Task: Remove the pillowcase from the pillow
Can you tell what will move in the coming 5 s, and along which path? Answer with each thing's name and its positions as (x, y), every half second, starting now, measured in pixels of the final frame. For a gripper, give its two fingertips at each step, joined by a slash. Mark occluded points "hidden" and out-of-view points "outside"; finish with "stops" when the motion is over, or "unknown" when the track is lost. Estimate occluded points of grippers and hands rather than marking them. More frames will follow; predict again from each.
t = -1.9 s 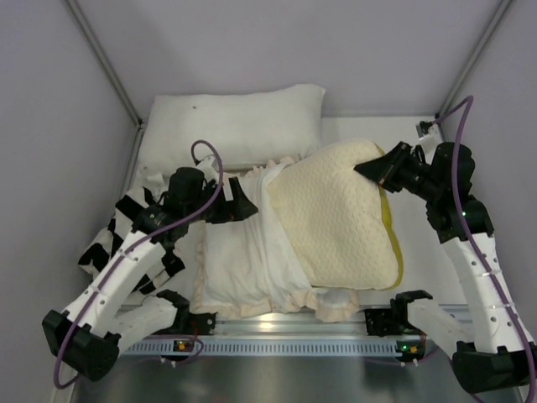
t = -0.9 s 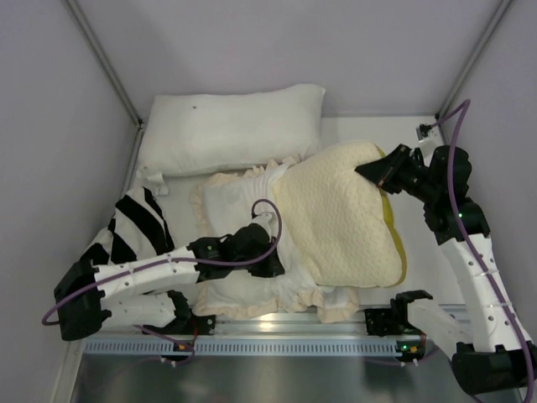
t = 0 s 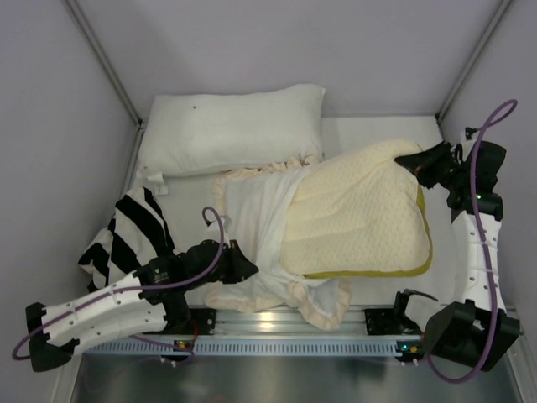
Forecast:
cream pillow with yellow edge: (332, 217) (341, 213) (342, 212) (343, 212) (340, 212) (337, 212) (345, 213) (335, 213) (317, 221) (309, 228) (308, 230)
white ruffled pillowcase: (268, 241) (276, 237) (277, 236) (277, 235) (272, 234) (261, 229) (263, 232) (263, 240) (246, 250) (236, 255) (231, 258)
robot's left gripper: (254, 269)/(257, 269) (240, 275)/(267, 274) (248, 275)/(275, 275) (263, 272)/(265, 272) (237, 262)/(237, 262) (182, 255)/(182, 255) (161, 251)/(161, 251) (213, 259)/(243, 262) (260, 189)/(292, 196) (252, 180)/(281, 184) (244, 187)/(244, 187)
robot's right gripper: (398, 159)/(399, 160) (404, 158)/(404, 159) (404, 154)/(405, 155) (404, 153)/(404, 154) (403, 154)/(403, 155) (401, 158)/(401, 159) (413, 155)/(413, 157) (390, 148)/(390, 149) (354, 167)/(355, 168) (354, 179)/(355, 179) (355, 182)/(356, 182)

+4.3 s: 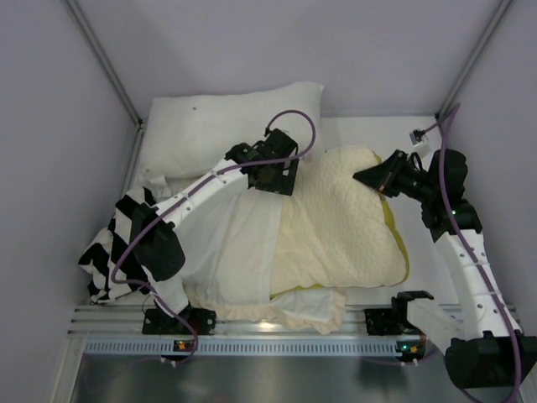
cream pillow with yellow edge: (310, 227) (308, 229) (312, 229) (321, 226) (320, 230) (315, 238) (311, 242) (310, 242) (309, 244) (317, 246) (332, 250)
white ruffled pillowcase: (238, 254) (233, 257) (225, 262) (226, 265) (228, 268) (228, 269) (228, 269) (228, 270) (229, 272) (232, 274) (236, 276)
robot's left gripper: (254, 185)/(284, 191) (255, 179)/(255, 179) (223, 189)/(223, 189) (217, 201)/(217, 201) (221, 207)/(221, 207) (228, 202)/(228, 202) (231, 194)/(231, 194) (230, 199)/(230, 199) (224, 214)/(224, 214) stops
robot's right gripper: (355, 175)/(355, 175) (355, 181)/(355, 182) (360, 175)/(360, 175) (391, 155)/(392, 156) (378, 161)/(393, 173) (383, 135)/(411, 146) (292, 166)/(309, 157) (250, 231)/(262, 212) (250, 230)/(252, 229) (271, 225)/(271, 225) (285, 235)/(286, 235)

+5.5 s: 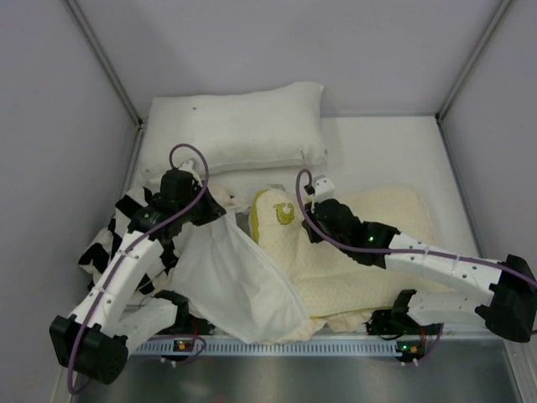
cream pillow with yellow edge: (348, 254) (358, 235) (368, 216) (378, 197) (393, 197) (407, 198) (422, 199) (424, 205) stops
white ruffled pillowcase: (241, 278) (250, 277) (260, 276) (269, 275) (270, 258) (270, 238) (270, 219) (273, 231) (274, 240) stops
robot's left gripper: (223, 211)/(223, 211) (237, 216)/(241, 215) (234, 225)/(248, 220) (231, 227)/(249, 222) (240, 226)/(251, 222) (264, 160)/(264, 160) (304, 125)/(304, 125) (291, 142)/(291, 142) (261, 184)/(261, 184) (240, 206)/(245, 204) (223, 209)/(247, 201)
robot's right gripper: (304, 222)/(305, 222) (314, 205)/(315, 205) (334, 182)/(334, 182) (373, 150)/(374, 150) (434, 134)/(434, 134) (432, 139)/(432, 140) (441, 147)/(442, 148) (440, 150)/(444, 159) (437, 135)/(453, 160) (387, 145)/(413, 162) (364, 173)/(394, 184)

